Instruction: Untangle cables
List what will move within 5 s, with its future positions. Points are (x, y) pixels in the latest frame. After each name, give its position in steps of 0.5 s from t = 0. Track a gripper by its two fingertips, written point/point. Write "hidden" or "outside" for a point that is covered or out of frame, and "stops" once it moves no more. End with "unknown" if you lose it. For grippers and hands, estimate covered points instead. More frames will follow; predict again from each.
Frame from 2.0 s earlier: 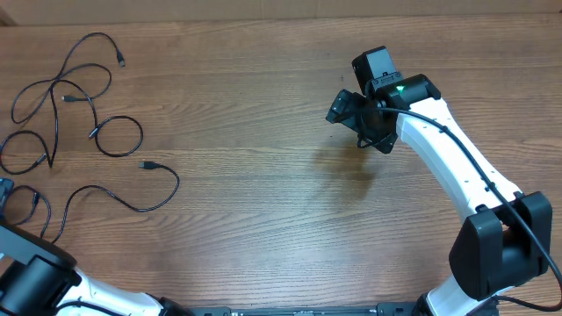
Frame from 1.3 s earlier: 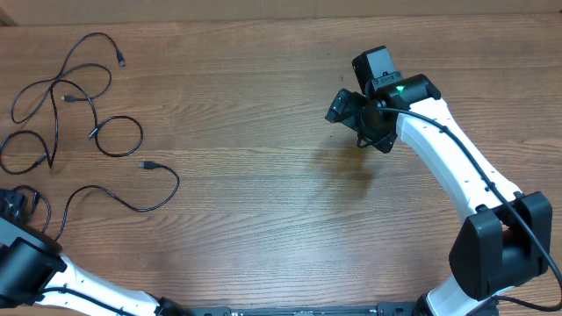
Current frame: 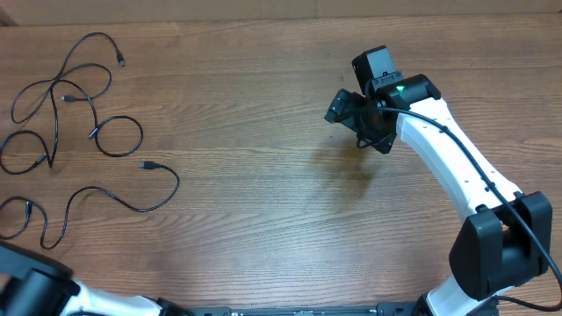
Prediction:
robot's left gripper: outside (29, 159)/(50, 114) (147, 136)/(189, 109) (169, 136)/(214, 115) stops
robot's right gripper: (333, 119)/(370, 140) (337, 134)/(376, 154) (328, 159)/(374, 170) (379, 148)/(431, 160) (425, 188)/(479, 202) (425, 205)/(480, 219) (432, 195)/(487, 210) (427, 191)/(479, 200) (415, 187)/(462, 192) (413, 173)/(458, 174) (413, 171)/(458, 169)

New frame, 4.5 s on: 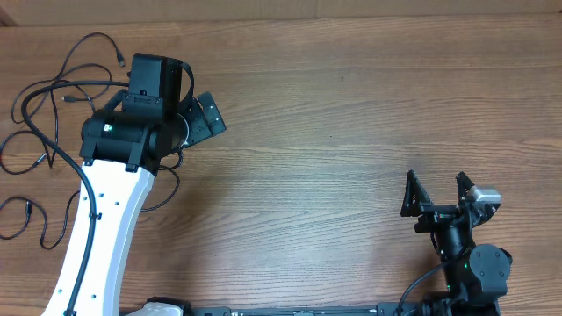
robot's left gripper: (168, 137)/(213, 116) (168, 137)/(213, 116) (168, 137)/(213, 116) (168, 137)/(213, 116) (168, 137)/(213, 116) (168, 137)/(213, 116) (168, 137)/(213, 116) (168, 137)/(213, 116) (168, 137)/(213, 116) (167, 141)/(213, 120) (172, 175)/(215, 157)

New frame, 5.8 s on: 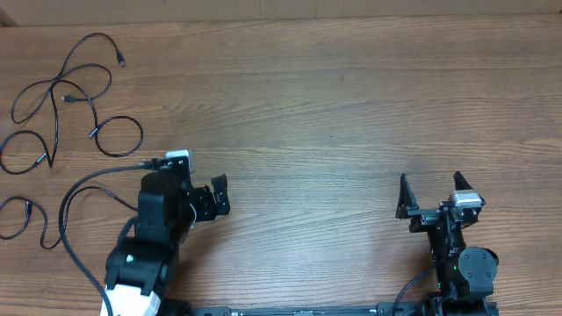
robot's left gripper: (181, 183)/(224, 178) (178, 185)/(221, 184) (175, 191)/(219, 192) (176, 183)/(219, 188) (163, 184)/(210, 187) (153, 185)/(200, 184) (151, 185)/(198, 184) stops

